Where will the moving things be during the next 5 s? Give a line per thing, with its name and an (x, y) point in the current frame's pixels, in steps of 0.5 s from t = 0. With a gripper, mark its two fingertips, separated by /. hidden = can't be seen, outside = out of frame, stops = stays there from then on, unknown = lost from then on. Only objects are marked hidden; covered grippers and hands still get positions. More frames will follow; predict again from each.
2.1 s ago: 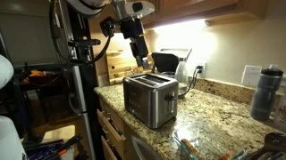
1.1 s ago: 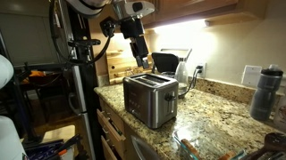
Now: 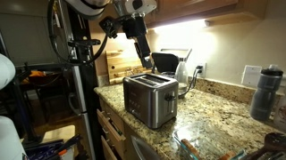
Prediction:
gripper: (150, 67)/(146, 66) (161, 68)/(156, 68) (171, 78)/(164, 76) (191, 84)/(180, 80) (205, 87)/(190, 82) (203, 96)/(189, 89) (213, 119)/(195, 103) (225, 133)/(201, 111) (226, 145)/(201, 120) (233, 158)/(206, 131) outside/(211, 138)

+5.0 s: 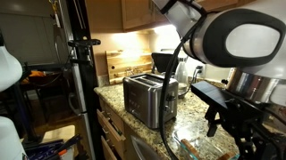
large bread slice: (226, 158) (227, 157) (225, 156) (233, 147) (243, 136) (246, 126) (223, 111) (198, 92) (180, 78) (167, 68) (164, 64)
clear glass container: (207, 149) (207, 149) (207, 149) (209, 150) (212, 150) stops
gripper: outside/(211, 138) outside/(215, 143) outside/(222, 152) (232, 155)/(228, 150) (244, 135)/(240, 132) (246, 120)/(243, 118) (223, 107)/(222, 105) (189, 79)/(189, 78) (167, 69)/(168, 68) (166, 60)/(168, 59) (163, 59)/(165, 58)

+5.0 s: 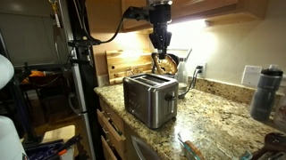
large bread slice: (164, 64) (164, 69) (162, 67) (158, 68) (158, 68) (157, 69) (155, 74) hidden hidden hidden hidden
gripper: (163, 59)/(165, 58) (162, 65)/(163, 64) (161, 63)/(162, 62) (156, 64)/(157, 63) (156, 64)/(158, 63) (155, 65)/(156, 64) (154, 66)/(156, 65) (152, 67)/(159, 64) (151, 70)/(162, 66) (150, 73)/(163, 70) (156, 77)/(172, 74)

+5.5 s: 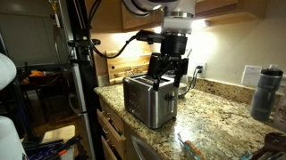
smaller bread slice: (194, 152) (194, 152) (194, 152) (194, 152) (194, 152) (194, 152) (195, 153) (198, 151) (204, 140) (202, 115) (190, 89)
gripper: (157, 90)/(176, 87) (156, 107)/(177, 103) (162, 121)/(183, 117) (170, 136)/(191, 130) (179, 146)/(200, 139) (183, 150)/(201, 143) (188, 150)/(195, 148) (195, 147)/(198, 146) (201, 137)/(205, 135) (202, 108)/(205, 107) (187, 83)/(190, 82)

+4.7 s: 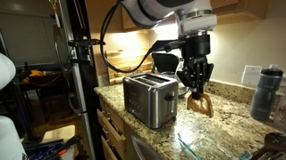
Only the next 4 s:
smaller bread slice: (200, 105) (185, 82) (169, 66) (157, 61) (150, 65) (148, 73) hidden hidden hidden
gripper: (197, 99)/(200, 98) (181, 76)/(184, 75) (164, 60)/(167, 59) (152, 56)/(155, 55) (145, 60)/(147, 60) (145, 68)/(147, 67) (145, 75)/(148, 74) (144, 77)/(152, 74) (142, 76)/(154, 71)

